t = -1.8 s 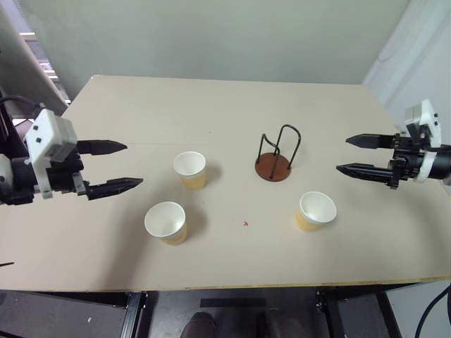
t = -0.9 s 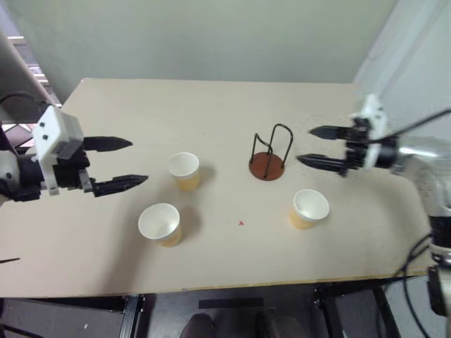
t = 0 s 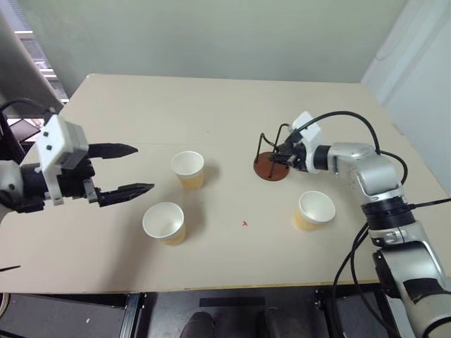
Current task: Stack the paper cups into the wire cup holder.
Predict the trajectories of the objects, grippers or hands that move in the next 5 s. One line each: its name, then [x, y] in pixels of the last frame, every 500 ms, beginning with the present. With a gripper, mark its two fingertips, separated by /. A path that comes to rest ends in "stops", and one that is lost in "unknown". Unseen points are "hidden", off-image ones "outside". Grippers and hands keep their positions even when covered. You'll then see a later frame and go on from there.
wire cup holder with wooden base: [274, 155] [264, 178] [253, 202] [245, 220] stops
yellow and white paper cup: [314, 211] [314, 211] [314, 211] [314, 211] [314, 211] [314, 211] [314, 211] [314, 211] [309, 173] [279, 177] [254, 204]
left gripper: [138, 150]/[155, 185] [153, 160]/[166, 198] [169, 170]/[176, 210] [182, 178]/[185, 220] [184, 179]/[187, 221] [191, 177]/[192, 219] [198, 179]/[197, 222] [197, 182]/[197, 224] [196, 181]/[196, 222] stops
right gripper: [274, 149]/[268, 158] [267, 175]/[263, 184] [260, 201]/[258, 209] [256, 220]/[256, 230] [259, 218]/[260, 232] [270, 170]/[287, 217] [300, 194]/[312, 234] [309, 215]/[318, 243] [318, 174]/[314, 193] [295, 178]/[287, 194] [266, 195]/[272, 214]

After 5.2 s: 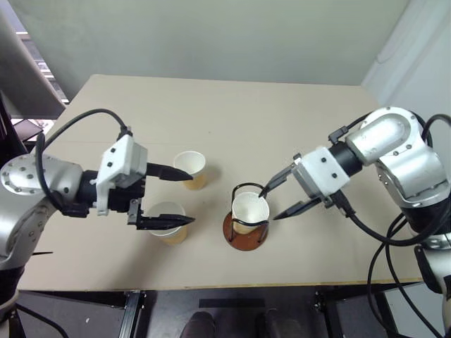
yellow and white paper cup: [190, 170] [197, 169] [194, 170] [195, 169] [192, 170] [215, 138] [248, 177] [255, 193] [256, 201] [256, 207] [255, 207]
yellow and white paper cup: [167, 223] [173, 220] stops
left gripper: [193, 178]/[195, 219] [190, 165]/[193, 202] [200, 168]/[197, 201] [193, 168]/[190, 197] [195, 175]/[196, 180] [212, 141]/[216, 149] [242, 183]/[243, 192] [247, 198]/[246, 208] [252, 200]/[242, 213] [246, 180]/[222, 219] [193, 205]/[177, 249]
right gripper: [259, 196]/[273, 219] [315, 139]/[321, 182] [350, 97]/[357, 156] [347, 106]/[349, 162] [349, 109]/[349, 164] [354, 109]/[352, 162] [356, 127]/[354, 177] [360, 144]/[357, 194] [362, 142]/[358, 193] [355, 141]/[352, 192] [350, 141]/[348, 189]

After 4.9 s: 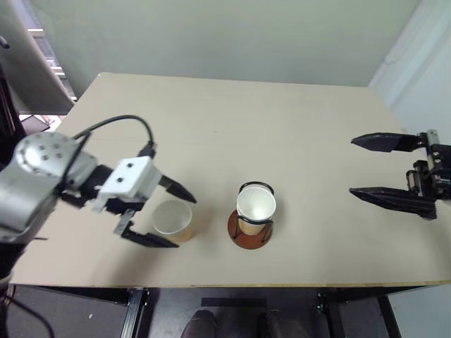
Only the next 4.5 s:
yellow and white paper cup: [173, 221] [172, 222] [171, 222] [179, 194] [245, 167] [253, 186] [253, 194] [256, 201] stops
left gripper: [197, 202]/[179, 246] [179, 217]/[168, 259] [175, 230]/[173, 243] [179, 199]/[183, 205] [237, 175]/[239, 184] [247, 193]/[247, 201] [247, 203]/[246, 209] [249, 172]/[234, 207] [169, 168]/[171, 200] [109, 170]/[125, 196]
right gripper: [351, 142]/[349, 190] [346, 139]/[346, 187] [342, 144]/[342, 191] [347, 140]/[345, 187] [349, 135]/[346, 183] [354, 140]/[350, 188] [357, 142]/[352, 191] [354, 141]/[349, 186] [371, 149]/[364, 182] [384, 155]/[375, 180]

